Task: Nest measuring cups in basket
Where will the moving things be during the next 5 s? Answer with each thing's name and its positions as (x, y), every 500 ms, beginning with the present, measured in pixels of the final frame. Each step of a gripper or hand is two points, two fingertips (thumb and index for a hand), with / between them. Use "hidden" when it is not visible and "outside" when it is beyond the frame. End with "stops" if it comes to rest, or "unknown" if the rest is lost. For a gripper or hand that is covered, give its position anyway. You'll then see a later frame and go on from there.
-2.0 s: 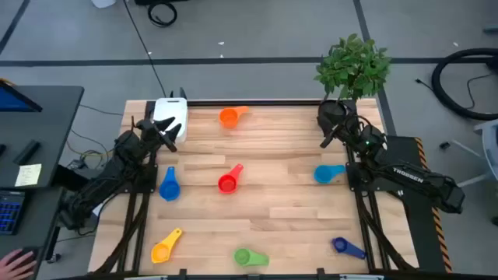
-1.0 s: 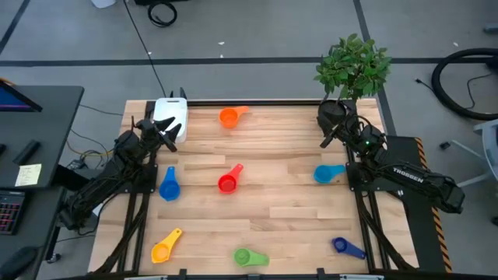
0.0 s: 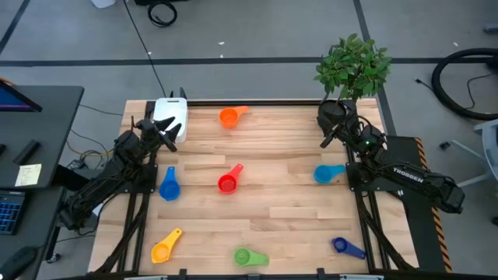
robot's left gripper: (175, 118)/(182, 124) (174, 115)/(180, 121) (174, 116)/(180, 121) (174, 120)/(175, 122) (179, 112)/(179, 112) (201, 105)/(202, 106) (202, 116)/(206, 119) (172, 149)/(178, 151) (171, 160)/(178, 163) (169, 167)/(176, 170) (178, 187)/(185, 189)
robot's right gripper: (316, 117)/(321, 112) (316, 117)/(321, 112) (316, 117)/(321, 112) (317, 115)/(322, 110) (321, 112)/(324, 108) (322, 114)/(324, 109) (326, 110)/(328, 105) (326, 110)/(328, 104) (326, 105)/(329, 99) (325, 95)/(329, 88) (323, 92)/(326, 84)

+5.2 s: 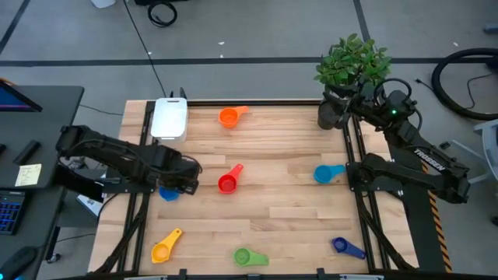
blue measuring cup: (170, 186) (170, 186) (170, 186) (170, 187) (181, 171) (210, 131) (224, 117) (232, 111) stops
robot's left gripper: (174, 191)/(181, 193) (172, 195)/(179, 197) (174, 197)/(180, 199) (174, 199)/(175, 199) (192, 184)/(192, 184) (207, 145)/(207, 145) (230, 114)/(230, 114) (228, 120)/(228, 120) stops

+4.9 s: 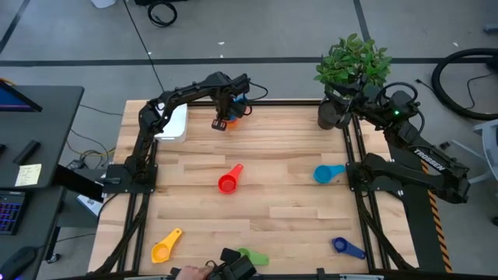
robot's left gripper: (226, 120)/(226, 120) (225, 121)/(225, 121) (224, 126)/(223, 126) (224, 125)/(223, 127) (224, 115)/(224, 117) (215, 102)/(216, 105) (203, 117)/(204, 120) (187, 122)/(187, 125) (174, 120)/(174, 124) stops
robot's right gripper: (325, 90)/(328, 82) (324, 91)/(328, 82) (324, 90)/(328, 82) (324, 90)/(328, 82) (323, 92)/(327, 84) (326, 96)/(330, 88) (304, 107)/(305, 98) (271, 140)/(269, 131) (252, 163)/(249, 156) (240, 190)/(235, 183) (232, 197)/(227, 190)

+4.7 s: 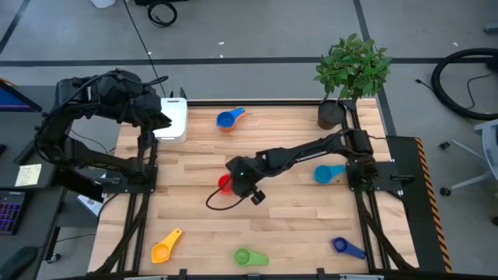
blue measuring cup: (229, 117) (229, 117) (229, 117) (229, 117) (229, 117) (229, 117) (228, 117) (224, 113) (220, 109) stops
orange measuring cup: (230, 121) (230, 121) (230, 121) (230, 121) (230, 121) (230, 121) (229, 120) (225, 116) (221, 112) stops
red measuring cup: (230, 180) (230, 180) (230, 177) (230, 170) (232, 143) (228, 111) (228, 109) (226, 107) (224, 104) (223, 95) (232, 76)
hand on the right: outside outside outside outside outside outside outside outside (237, 277)/(233, 268) (244, 270)/(240, 259) (266, 266)/(268, 255)
robot's left gripper: (171, 122)/(171, 126) (171, 122)/(171, 126) (171, 122)/(171, 126) (171, 122)/(171, 126) (171, 122)/(171, 126) (175, 117)/(176, 121) (174, 110)/(175, 114) (175, 108)/(176, 111) (174, 108)/(176, 111) (174, 105)/(175, 108) (181, 108)/(183, 111)
robot's right gripper: (235, 194)/(231, 188) (232, 196)/(228, 190) (233, 194)/(230, 190) (230, 182)/(230, 181) (230, 157)/(230, 156) (223, 123)/(223, 122) (223, 127)/(223, 126) (223, 131)/(222, 130) (218, 117)/(218, 116) (214, 106)/(214, 105) (223, 88)/(223, 87)

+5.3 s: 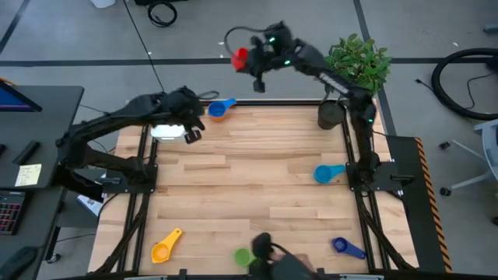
blue measuring cup: (220, 108) (220, 108) (221, 107) (222, 107) (227, 108) (231, 110) (235, 110) stops
orange measuring cup: (221, 111) (221, 111) (221, 111) (222, 110) (227, 111) (231, 112) (235, 113) stops
red measuring cup: (244, 58) (277, 38) (285, 34) (287, 33) (288, 33) (289, 32) (291, 30) stops
hand on the left: outside outside outside (184, 278)/(183, 269) (187, 276)/(188, 263) (189, 274)/(193, 258) (197, 275)/(203, 260) (209, 277)/(214, 266) (211, 275)/(217, 261) (213, 272)/(221, 256) (213, 276)/(221, 263)
hand on the right: (289, 268)/(294, 256) (336, 277)/(337, 268) (344, 276)/(346, 268) (344, 274)/(347, 264) (346, 272)/(349, 262) (348, 271)/(351, 261) (350, 269)/(354, 259) stops
robot's left gripper: (199, 116)/(200, 119) (209, 116)/(210, 118) (212, 119)/(213, 122) (214, 114)/(214, 119) (216, 116)/(215, 121) (215, 109)/(215, 114) (229, 102)/(230, 108) (240, 115)/(241, 120) (239, 112)/(239, 117) (241, 112)/(241, 117) (240, 117)/(239, 118)
robot's right gripper: (238, 70)/(238, 69) (271, 48)/(272, 47) (276, 48)/(276, 47) (276, 47)/(277, 45) (277, 46)/(277, 45) (278, 45)/(278, 44) (281, 42)/(281, 41) stops

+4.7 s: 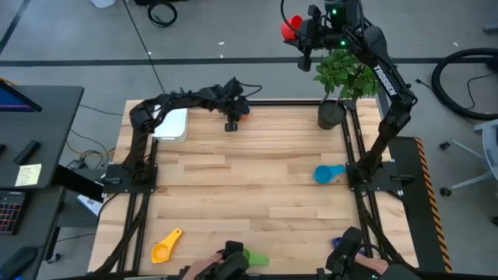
blue measuring cup: (237, 110) (237, 111) (233, 143) (235, 173) (238, 177) (242, 178) (246, 177) (245, 170) stops
orange measuring cup: (237, 113) (237, 114) (234, 147) (235, 176) (238, 180) (242, 181) (246, 179) (245, 173) stops
red measuring cup: (294, 29) (294, 29) (294, 29) (294, 29) (294, 29) (293, 29) (292, 30) (292, 30) (292, 35) (269, 68) (251, 92)
hand on the left: (214, 271)/(222, 254) (212, 278)/(220, 268) outside outside outside outside outside outside outside outside outside
robot's left gripper: (242, 114)/(241, 118) (238, 124)/(238, 124) (236, 158)/(236, 158) (237, 188)/(237, 189) (239, 191)/(238, 192) (241, 184)/(240, 184) (241, 182)/(238, 183) (239, 176)/(236, 178) (240, 157)/(237, 160) (220, 123)/(221, 128) (196, 118)/(197, 122)
robot's right gripper: (284, 41)/(284, 40) (284, 41)/(284, 40) (284, 41)/(284, 40) (284, 42)/(284, 41) (283, 42)/(284, 41) (283, 43)/(283, 42) (282, 44)/(282, 43) (282, 44)/(282, 43) (283, 48)/(283, 46) (269, 75)/(268, 74) (240, 127)/(240, 126)

